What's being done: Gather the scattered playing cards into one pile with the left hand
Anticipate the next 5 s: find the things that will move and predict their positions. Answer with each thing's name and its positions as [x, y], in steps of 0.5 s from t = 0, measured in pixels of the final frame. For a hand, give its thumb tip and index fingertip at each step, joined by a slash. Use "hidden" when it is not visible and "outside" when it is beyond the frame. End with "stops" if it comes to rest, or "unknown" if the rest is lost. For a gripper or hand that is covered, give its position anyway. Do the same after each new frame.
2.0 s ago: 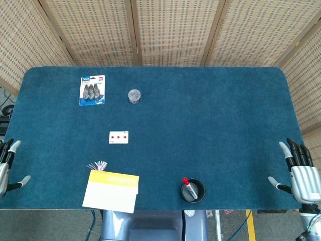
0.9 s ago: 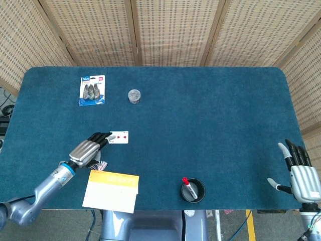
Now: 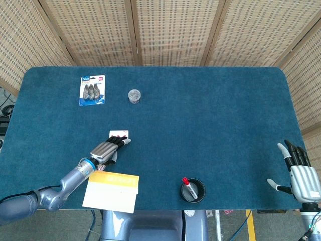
three of hearts card: [119, 137] [112, 131] [89, 127] [78, 127] stops
ace of spades card: hidden [118, 137] [118, 137] [118, 136] [118, 135] [112, 126] [105, 118] stops
left robot hand: [116, 153]/[130, 140] [111, 147]/[123, 135] [90, 139]/[101, 125] [87, 138]/[99, 124] [109, 148]/[122, 136] [113, 144]/[125, 132] [107, 132]/[117, 118] [110, 145]/[117, 127] [115, 146]/[120, 128] stops

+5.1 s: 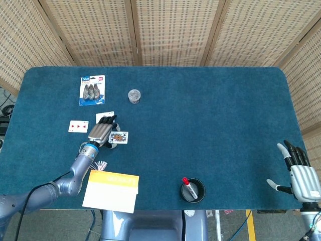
queen of clubs card: [118, 138] [117, 137] [109, 135] [99, 131] [85, 127] [76, 123] stops
left robot hand: [116, 144]/[119, 131] [115, 144]/[118, 131] [109, 140]/[109, 131] [99, 135]/[99, 127] [85, 131]/[85, 123] [77, 129]/[77, 119] [75, 130]/[77, 117] [73, 130]/[76, 115] [83, 125]/[86, 105] [100, 126]/[102, 108] [105, 125]/[106, 109]

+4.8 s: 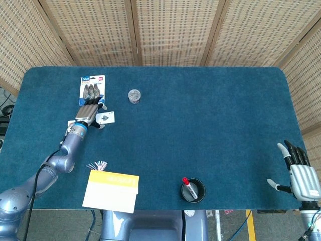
ace of spades card: [105, 118] [105, 118] [105, 118] [106, 119] [105, 119] [101, 117] [87, 120] [80, 124] stops
left robot hand: [104, 126]/[106, 109] [105, 125]/[107, 110] [106, 125]/[107, 111] [106, 125]/[107, 112] [106, 126]/[107, 112] [101, 124]/[102, 111] [87, 126]/[88, 114] [80, 130]/[81, 118] [78, 132]/[80, 120] [78, 131]/[81, 114] [74, 131]/[76, 106]

